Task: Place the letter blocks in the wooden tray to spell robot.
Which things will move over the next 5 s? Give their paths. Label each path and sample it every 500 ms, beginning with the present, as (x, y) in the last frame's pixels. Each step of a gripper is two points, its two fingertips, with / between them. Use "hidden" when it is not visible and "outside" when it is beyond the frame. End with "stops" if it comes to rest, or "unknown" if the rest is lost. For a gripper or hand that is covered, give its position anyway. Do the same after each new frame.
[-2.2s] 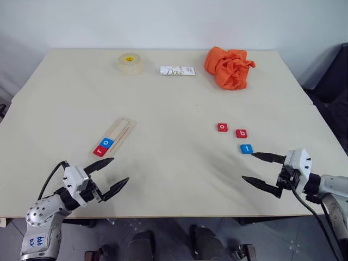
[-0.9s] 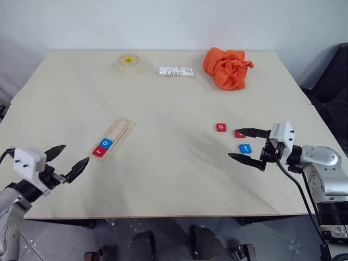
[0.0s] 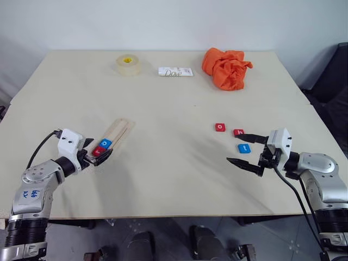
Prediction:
wooden tray: (112, 140) (111, 140) (114, 140) (155, 145) (191, 155) (202, 166) (202, 169) stops
red letter r block: (99, 152) (98, 152) (100, 152) (137, 152) (169, 156) (178, 165) (179, 167) stops
blue letter o block: (105, 144) (105, 144) (108, 144) (146, 147) (180, 154) (190, 164) (190, 167) stops
left gripper: (94, 139)/(113, 149) (98, 143)/(115, 152) (101, 144)/(116, 152) (140, 143)/(150, 158) (175, 147)/(179, 168) (183, 154)/(186, 176) (169, 143)/(174, 167) (153, 142)/(160, 167) (144, 152)/(150, 177) (141, 153)/(145, 179) (141, 155)/(144, 181)
right gripper: (234, 136)/(226, 158) (235, 135)/(227, 157) (237, 134)/(227, 157) (248, 140)/(239, 163) (258, 148)/(250, 171) (261, 152)/(252, 175) (264, 145)/(251, 166) (266, 139)/(249, 156) (269, 142)/(250, 155) (272, 144)/(251, 156) (259, 138)/(240, 146)

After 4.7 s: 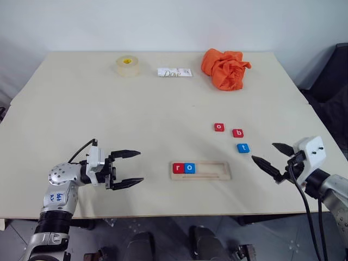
red letter b block: (238, 133) (239, 133) (237, 133) (243, 130) (243, 142) (241, 156) (240, 167) (240, 167) (240, 168) (239, 167) (223, 153)
left gripper: (141, 153)/(144, 178) (141, 157)/(145, 183) (141, 156)/(146, 183) (143, 157)/(146, 183) (143, 157)/(147, 183) (144, 156)/(147, 183) (145, 156)/(148, 183) (151, 158)/(153, 185) (149, 162)/(154, 189) (147, 161)/(154, 188) (145, 160)/(148, 188)
right gripper: (272, 144)/(251, 156) (250, 134)/(233, 140) (241, 130)/(230, 133) (247, 129)/(237, 132) (250, 138)/(237, 142) (252, 149)/(234, 155) (251, 156)/(230, 167) (246, 156)/(243, 180) (237, 159)/(239, 180) (237, 162)/(239, 173) (223, 147)/(221, 160)

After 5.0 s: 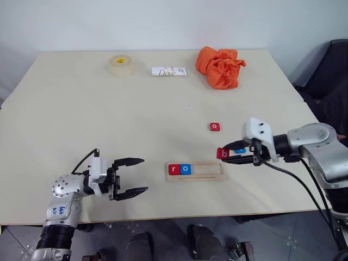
red letter b block: (223, 153) (199, 168) (198, 166) stops
right gripper: (223, 147)/(221, 160) (198, 162)/(198, 174) (197, 160)/(196, 177) (195, 158)/(195, 180) (202, 156)/(200, 179) (201, 165)/(200, 169) (196, 166)/(195, 169) (198, 157)/(197, 160) (200, 149)/(199, 151) (201, 146)/(201, 148) (207, 144)/(206, 148)

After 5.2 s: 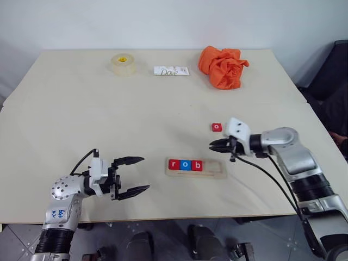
red letter o block: (217, 127) (218, 127) (217, 127) (217, 127) (217, 127) (216, 127) (227, 124) (242, 149) (239, 162) stops
right gripper: (209, 144)/(208, 148) (252, 143)/(241, 158) (278, 145)/(261, 159) (265, 137)/(248, 150) (238, 126)/(222, 133) (219, 123)/(207, 128) (232, 124)/(221, 126) (249, 150)/(236, 152) (250, 158)/(234, 162) (251, 154)/(236, 172) (243, 155)/(235, 174)

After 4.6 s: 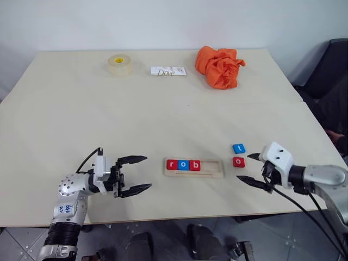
red letter o block: (239, 162) (238, 161) (237, 161) (227, 155) (213, 160) (207, 164) (206, 164) (206, 164) (208, 167) (210, 172) (210, 173)
right gripper: (247, 156)/(236, 176) (242, 155)/(235, 174) (236, 154)/(234, 171) (227, 150)/(224, 161) (213, 154)/(212, 166) (207, 157)/(206, 169) (206, 157)/(205, 169) (206, 158)/(205, 170) (206, 157)/(205, 173) (206, 156)/(206, 178) (207, 153)/(206, 171)

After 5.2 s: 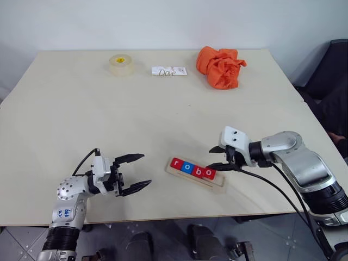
wooden tray: (196, 173) (196, 173) (196, 173) (197, 174) (196, 174) (196, 176) (197, 177) (198, 179) (199, 180) stops
red letter r block: (177, 163) (177, 163) (177, 163) (178, 164) (176, 163) (175, 171) (175, 172) (176, 178) (177, 181) stops
blue letter o block: (188, 167) (188, 167) (188, 167) (188, 167) (187, 167) (186, 173) (187, 174) (188, 177) (189, 179) stops
red letter b block: (198, 171) (198, 171) (198, 171) (199, 172) (198, 172) (198, 174) (198, 174) (199, 176) (200, 177) stops
right gripper: (208, 152)/(206, 166) (209, 161)/(209, 164) (208, 165)/(207, 167) (202, 154)/(201, 156) (186, 154)/(186, 156) (180, 160)/(178, 163) (180, 160)/(179, 162) (179, 160)/(178, 162) (198, 147)/(196, 152) (242, 142)/(232, 154) (259, 145)/(241, 154)

